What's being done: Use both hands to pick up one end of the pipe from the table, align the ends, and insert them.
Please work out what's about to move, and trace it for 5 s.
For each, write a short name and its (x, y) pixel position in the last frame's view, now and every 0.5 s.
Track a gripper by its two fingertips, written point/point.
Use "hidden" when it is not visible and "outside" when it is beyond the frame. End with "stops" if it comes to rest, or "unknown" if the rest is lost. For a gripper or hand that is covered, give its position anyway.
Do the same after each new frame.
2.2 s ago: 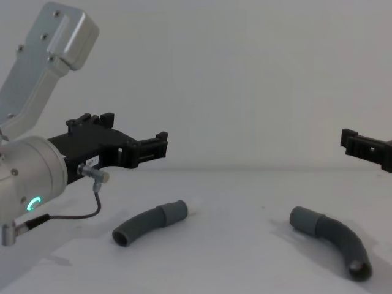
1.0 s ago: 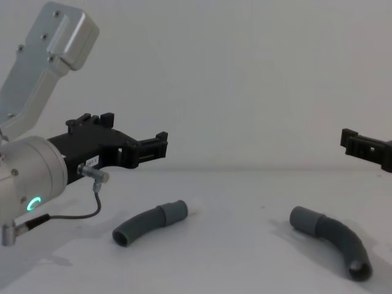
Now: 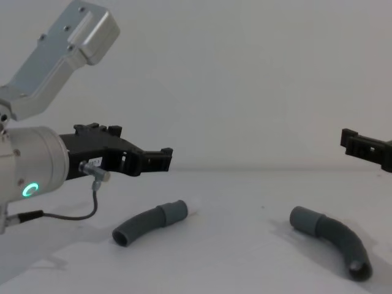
left gripper: (167, 159)/(116, 135) (165, 169)/(116, 146) (171, 185)/(125, 163) (172, 197)/(127, 175) (171, 208)/(127, 185) (172, 215)/(130, 190) (178, 217)/(139, 193) (188, 220)/(149, 197) (191, 226)/(153, 205) (190, 228)/(158, 209) (186, 227)/(163, 213)

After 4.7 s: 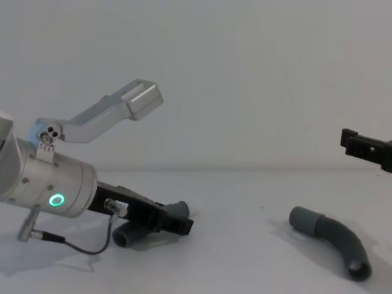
gray curved hose: (335, 238) (335, 238) (336, 237) (338, 235) (341, 234) (345, 231) (340, 234) (334, 236) (333, 237) (333, 237) (328, 238)
left gripper: (188, 227)/(159, 211) (185, 226)/(165, 214) (182, 225)/(169, 216) stops
right gripper: (346, 139)/(391, 142) (345, 139)/(391, 142) (341, 146)/(388, 147) (322, 177)/(368, 173) (302, 208)/(348, 198) (288, 231)/(333, 217) (288, 221)/(333, 209) (287, 211)/(332, 200) (295, 223)/(338, 212) (299, 233)/(340, 221) (305, 237)/(338, 227)

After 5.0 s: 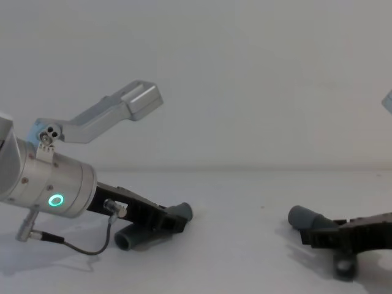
gray hose with white connector: (158, 224) (158, 224) (158, 224) (154, 205) (145, 170) (145, 160) (151, 151) (162, 149) (162, 151) (169, 153) (177, 155)
gray curved hose: (328, 238) (328, 241) (328, 242) (322, 213) (314, 165) (302, 151) (293, 149) (291, 154) (295, 169) (298, 172) (301, 175)
left gripper: (181, 225)/(170, 216) (181, 225)/(170, 216) (181, 225)/(170, 216) (176, 205)/(164, 195) (166, 171)/(155, 160) (164, 164)/(155, 151) (170, 157)/(164, 142) (179, 157)/(175, 140) (179, 159)/(176, 142) (185, 162)/(182, 144) (192, 164)/(188, 146)
right gripper: (305, 237)/(338, 227) (315, 235)/(332, 228) (319, 235)/(330, 229) (312, 207)/(325, 202) (304, 159)/(319, 153) (290, 144)/(306, 136) (282, 140)/(296, 132) (279, 146)/(293, 137) (282, 161)/(295, 152) (285, 164)/(298, 156) (288, 167)/(301, 159)

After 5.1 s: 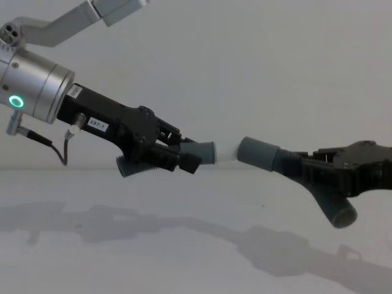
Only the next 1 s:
gray hose with white connector: (178, 156) (182, 156) (186, 162)
gray curved hose: (301, 175) (303, 184) (302, 182)
left gripper: (193, 164)/(190, 146) (197, 164)/(194, 147) (200, 168)/(198, 152)
right gripper: (288, 168)/(301, 159) (290, 176)/(302, 168) (288, 175)/(301, 167)

